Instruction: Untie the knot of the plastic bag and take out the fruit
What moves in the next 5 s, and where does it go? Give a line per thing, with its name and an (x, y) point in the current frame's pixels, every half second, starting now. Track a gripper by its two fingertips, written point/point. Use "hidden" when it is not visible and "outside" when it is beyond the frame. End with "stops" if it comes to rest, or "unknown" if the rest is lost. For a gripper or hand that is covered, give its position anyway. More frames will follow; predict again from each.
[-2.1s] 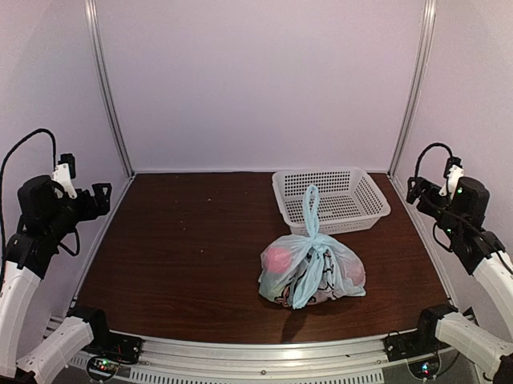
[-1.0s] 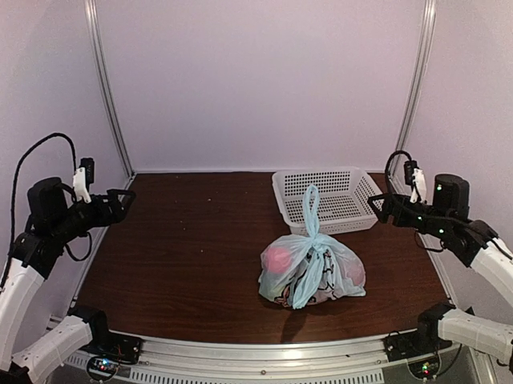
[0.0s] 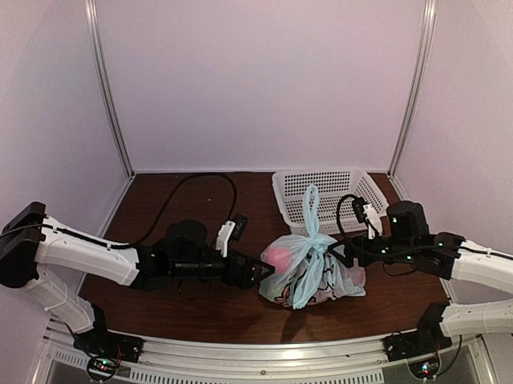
light blue printed plastic bag: (312, 266) (311, 266) (310, 266) (309, 266) (291, 266) (280, 267) stops
robot's left gripper: (254, 261)/(274, 270) (263, 278)/(283, 283) (273, 276)/(280, 278) (263, 270)/(263, 270) (230, 258)/(234, 258) (217, 217)/(243, 226) (244, 226)/(261, 237) (253, 239)/(267, 252) (264, 241)/(275, 252) (267, 244)/(274, 251) (269, 248)/(270, 249)
robot's right gripper: (328, 249)/(348, 243) (329, 243)/(350, 237) (330, 240)/(350, 234) (333, 242)/(353, 235) (323, 249)/(343, 241) (305, 246)/(323, 236) (288, 256)/(302, 247) (290, 250)/(291, 250) (294, 251)/(294, 251) stops

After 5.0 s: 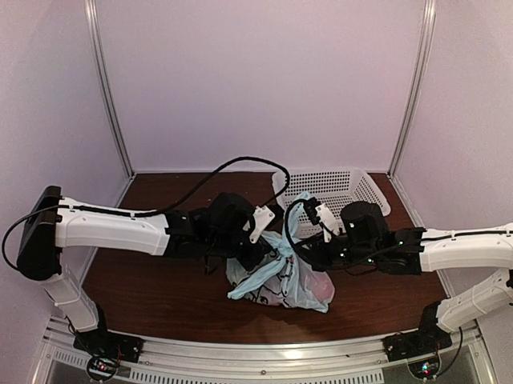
robot's left gripper: (269, 247)/(270, 249) (270, 246)/(270, 246) (259, 240)/(259, 240) (251, 239)/(251, 239) (257, 239)/(257, 239) (258, 240)/(258, 240) (258, 239)/(258, 239) (254, 236)/(254, 236) (243, 233)/(243, 233) (240, 235)/(240, 235) (246, 236)/(246, 236)
robot's right gripper: (295, 248)/(295, 248) (298, 247)/(298, 247) (303, 245)/(303, 244) (305, 251)/(305, 251) (284, 237)/(296, 230) (273, 250)/(285, 242) (276, 249)/(278, 248) (281, 245)/(281, 245) (289, 246)/(289, 246) (291, 249)/(291, 249) (278, 231)/(293, 220)

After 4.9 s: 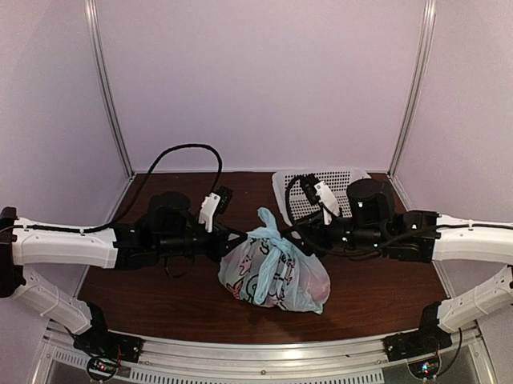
robot's left gripper: (246, 236)/(246, 236) (246, 236)/(246, 236) (247, 235)/(247, 235) (247, 235)/(247, 235) (239, 232)/(239, 232) (223, 231)/(223, 231) (222, 219)/(236, 226) (250, 214)/(268, 226) (253, 221)/(268, 230) (258, 225)/(265, 230) (261, 226)/(261, 226)
robot's right gripper: (282, 234)/(296, 225) (273, 242)/(287, 230) (276, 246)/(290, 234) (280, 244)/(286, 239) (284, 241)/(284, 240) (291, 244)/(291, 244) stops

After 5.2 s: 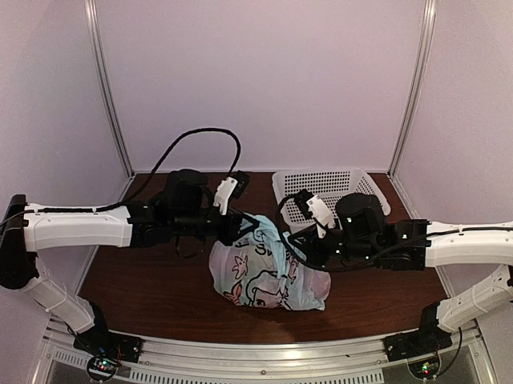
robot's left gripper: (258, 224)/(258, 224) (242, 227)/(242, 227) (241, 228)/(241, 228) (243, 230)/(243, 230) (243, 230)/(243, 230) (242, 229)/(242, 229) (233, 225)/(233, 225) (229, 231)/(229, 231) (235, 230)/(235, 230) stops
robot's right gripper: (290, 239)/(290, 239) (295, 242)/(295, 242) (286, 243)/(297, 234) (264, 249)/(276, 236) (270, 246)/(271, 244) (274, 241)/(274, 241) (284, 238)/(285, 238) (282, 247)/(287, 242) (259, 235)/(272, 224) (260, 244)/(267, 236) (266, 246)/(268, 244)

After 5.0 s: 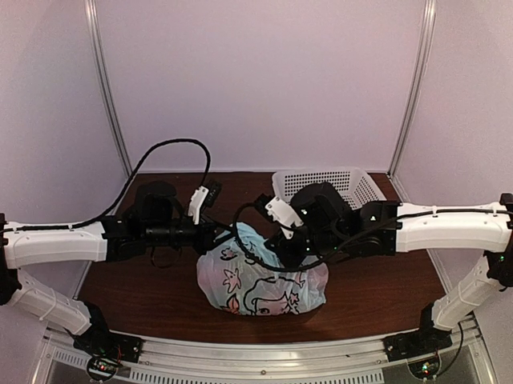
light blue printed plastic bag: (261, 272) (256, 266) (252, 264) (252, 266) (252, 266) (249, 258) (246, 251) stops
robot's left gripper: (235, 232)/(235, 232) (225, 219)/(225, 219) (217, 234)/(217, 234) (221, 234)/(221, 234) (222, 234)/(222, 234) (216, 215)/(216, 215) (198, 216)/(209, 219) (212, 178)/(229, 192) (248, 187)/(269, 205) (248, 209)/(263, 223) (254, 217)/(254, 217)
robot's right gripper: (266, 246)/(268, 244) (280, 229)/(281, 229) (290, 238)/(290, 238) (274, 232)/(288, 222) (267, 224)/(282, 214) (283, 193)/(284, 193) (292, 201)/(292, 201) (294, 203)/(294, 203) (299, 202)/(299, 202) (304, 200)/(304, 199) (309, 197)/(309, 197)

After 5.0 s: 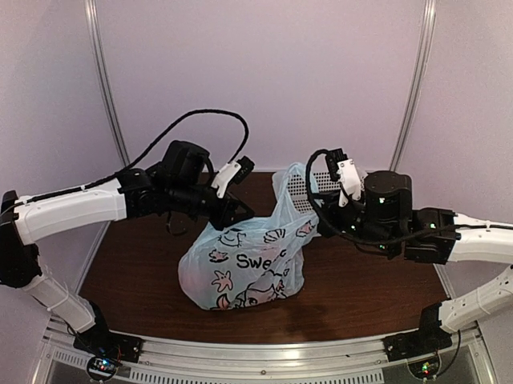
light blue printed plastic bag: (248, 253) (248, 253) (248, 254) (249, 255) (249, 251) (250, 244) (256, 249) (257, 253) (254, 256) (251, 258) (239, 260)
robot's left gripper: (253, 215)/(253, 215) (242, 207)/(254, 216) (246, 215)/(257, 224) (246, 222)/(258, 230) (248, 226)/(248, 226) (216, 166)/(216, 166) (213, 216)/(213, 216) (207, 223)/(207, 223) (205, 224)/(205, 224) (204, 221)/(204, 221) (196, 214)/(196, 214)
robot's right gripper: (309, 197)/(309, 197) (309, 197)/(310, 197) (309, 197)/(309, 197) (309, 199)/(309, 199) (310, 200)/(310, 199) (320, 178)/(321, 178) (339, 217)/(347, 216) (331, 170)/(359, 162) (259, 205)/(282, 185) (248, 238)/(269, 214) (257, 281)/(275, 261)

